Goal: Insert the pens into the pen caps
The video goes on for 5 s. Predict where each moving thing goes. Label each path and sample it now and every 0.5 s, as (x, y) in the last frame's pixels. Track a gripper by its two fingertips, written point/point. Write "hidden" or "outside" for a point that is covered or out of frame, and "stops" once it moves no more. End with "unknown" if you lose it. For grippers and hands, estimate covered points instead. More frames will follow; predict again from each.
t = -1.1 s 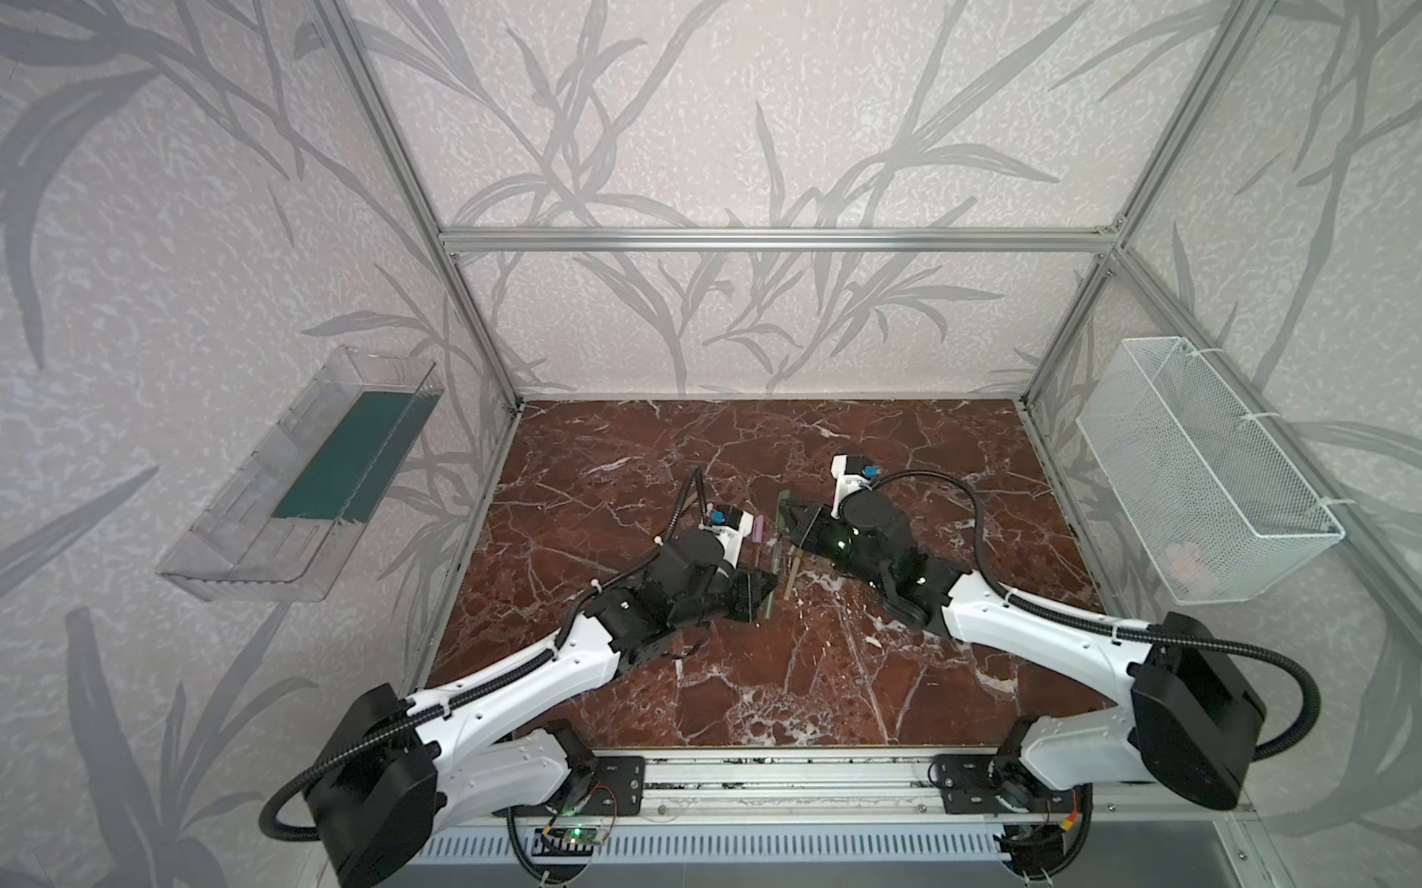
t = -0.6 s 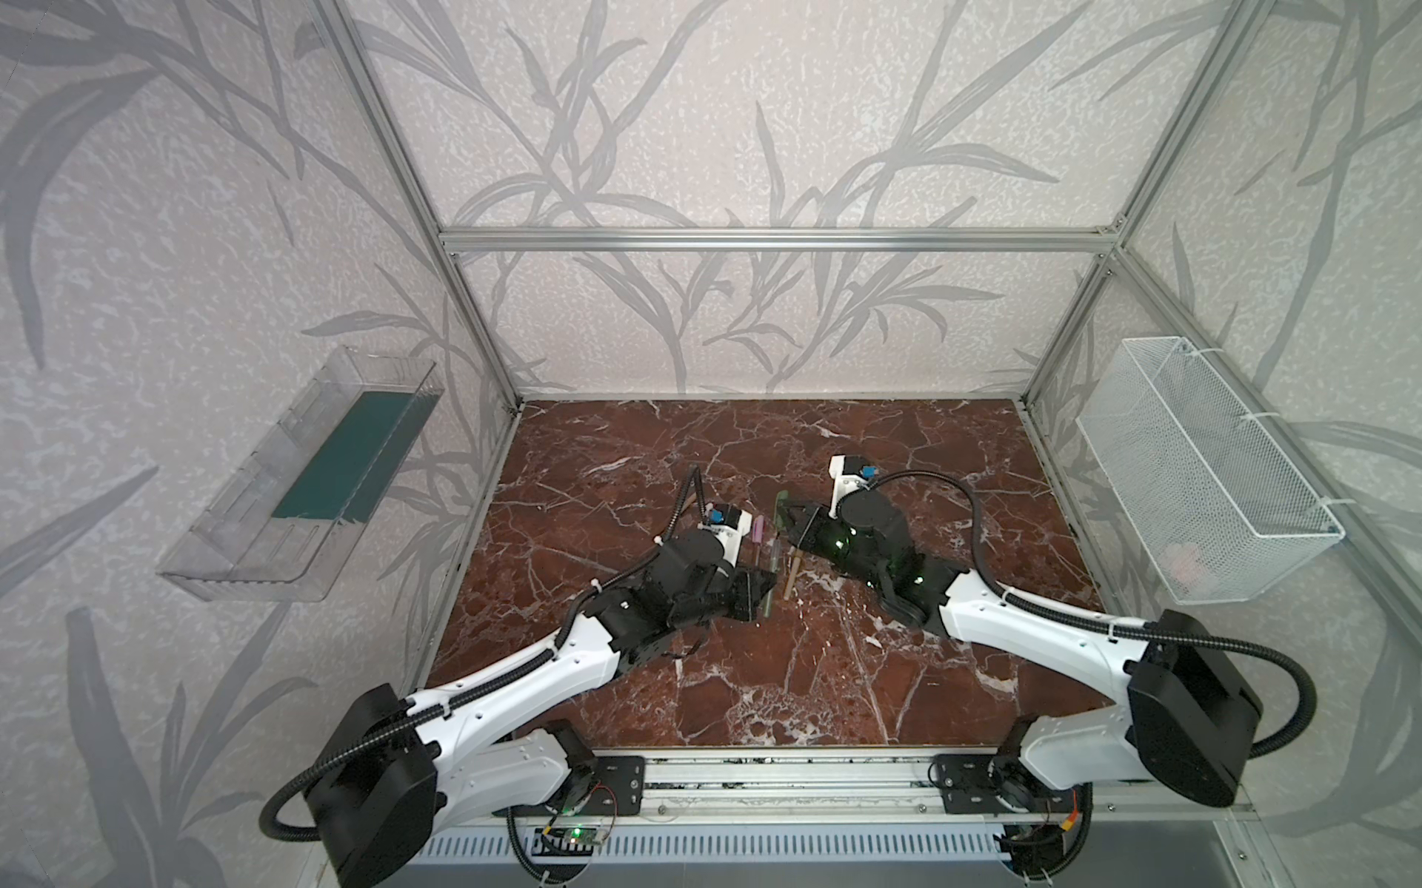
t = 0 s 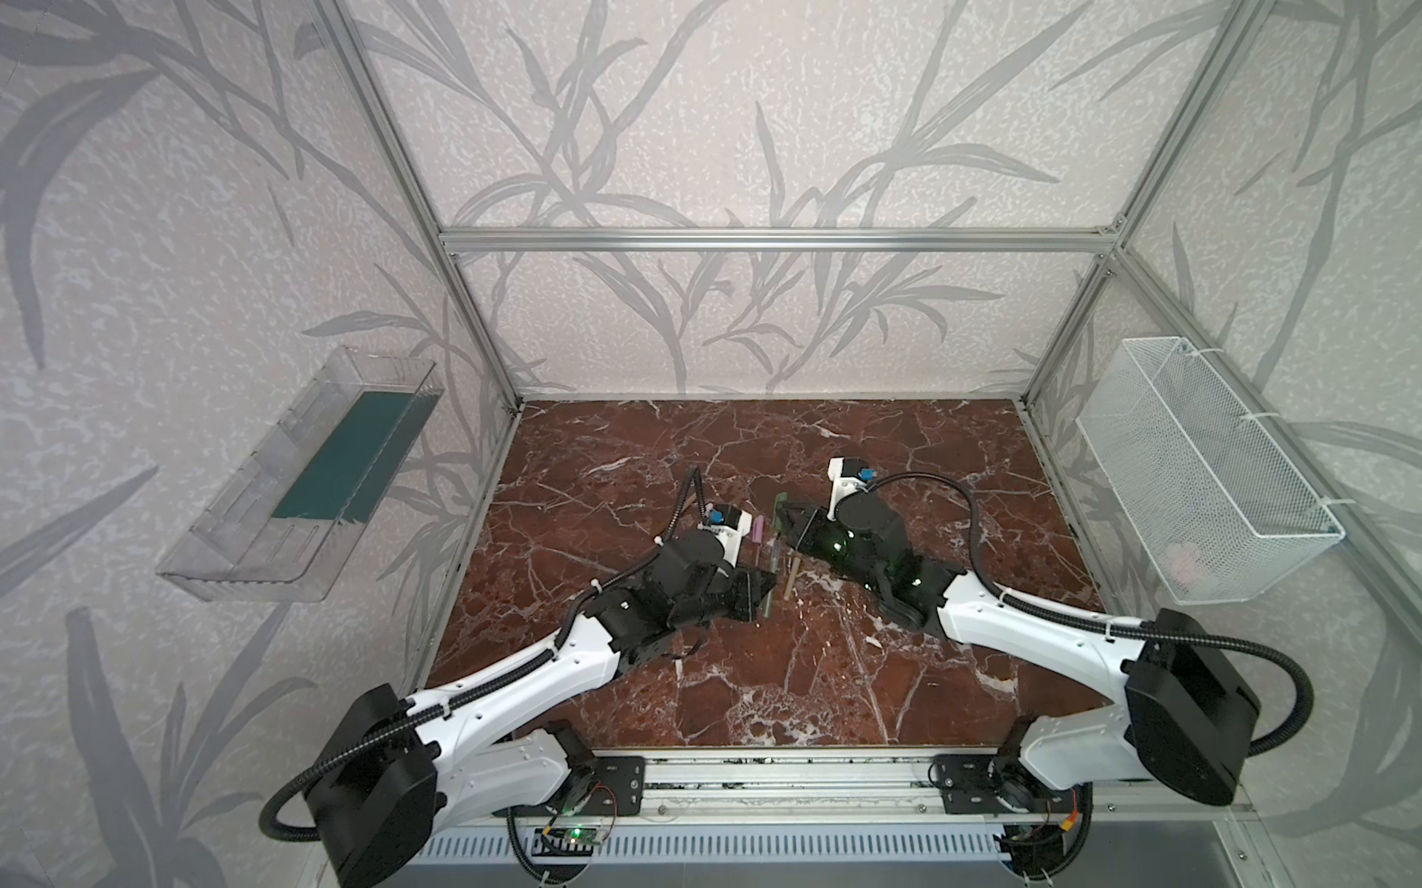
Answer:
right gripper: (778, 526)/(782, 517) (778, 528)/(782, 519) (778, 528)/(782, 519) (778, 528)/(782, 519) (778, 528)/(782, 519) (778, 526)/(782, 517) (773, 517)/(778, 508) (780, 526)/(784, 517) (782, 528)/(787, 519) (779, 539)/(783, 530) (776, 555)/(781, 546)

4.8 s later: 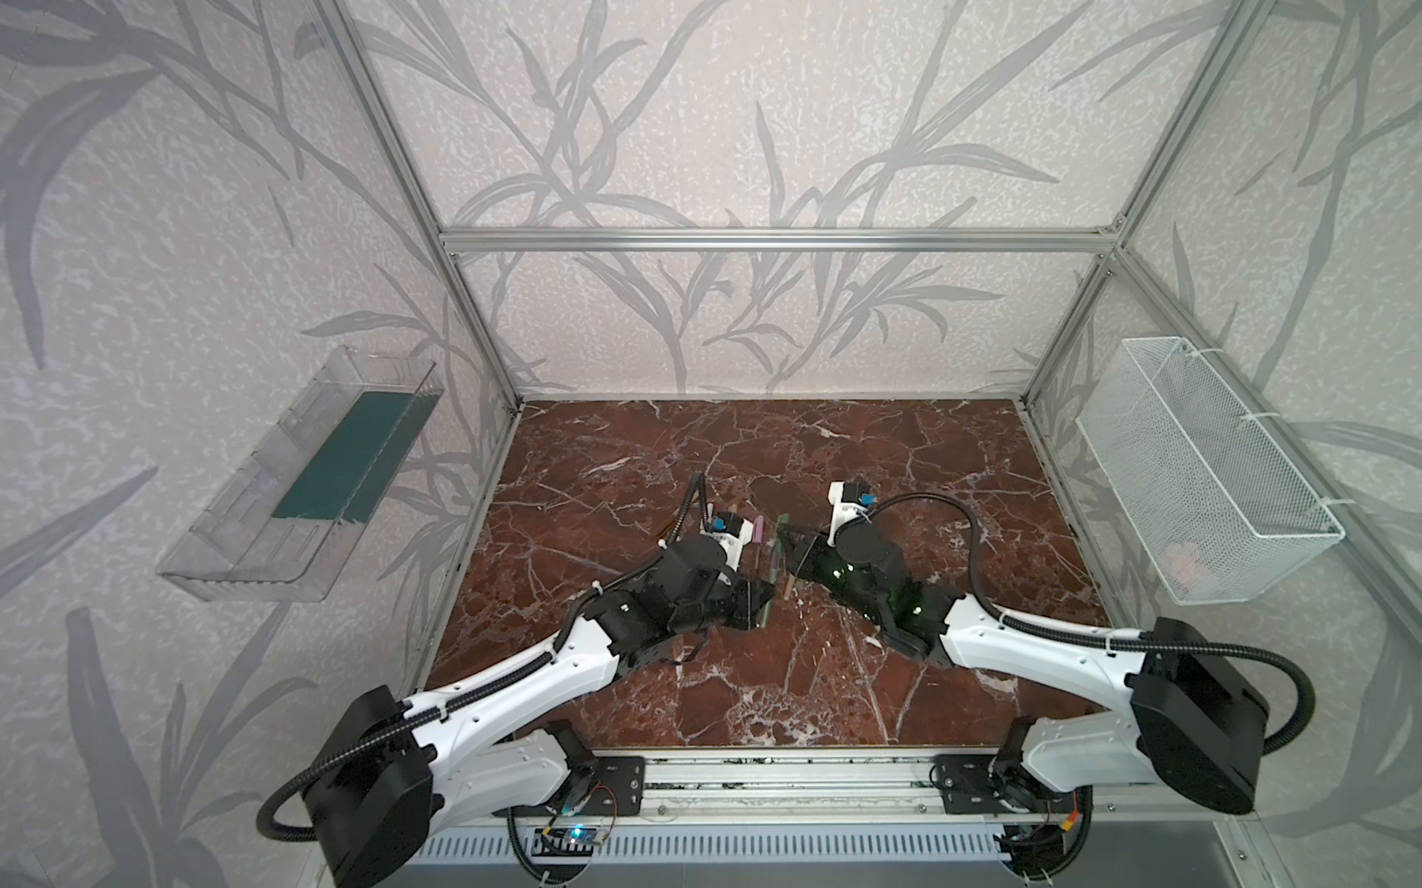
green pen cap: (780, 535) (776, 548) (772, 563) (771, 575) (764, 543) hidden hidden (784, 557) stops
left gripper: (771, 595)/(771, 586) (771, 593)/(771, 584) (766, 603)/(767, 595) (764, 613)/(767, 604) (761, 588)/(761, 579) (776, 584)/(769, 579) (791, 581)/(775, 579) (753, 554)/(732, 551) (612, 540)/(589, 534) (615, 542)/(599, 528) (618, 544)/(607, 524)
right gripper: (778, 551)/(782, 542) (774, 562)/(778, 553) (771, 571)/(776, 562) (771, 582)/(775, 573) (771, 596)/(777, 582) (836, 587)/(842, 564) (902, 564)/(909, 536) (933, 553)/(937, 528) (921, 562)/(924, 535) stops

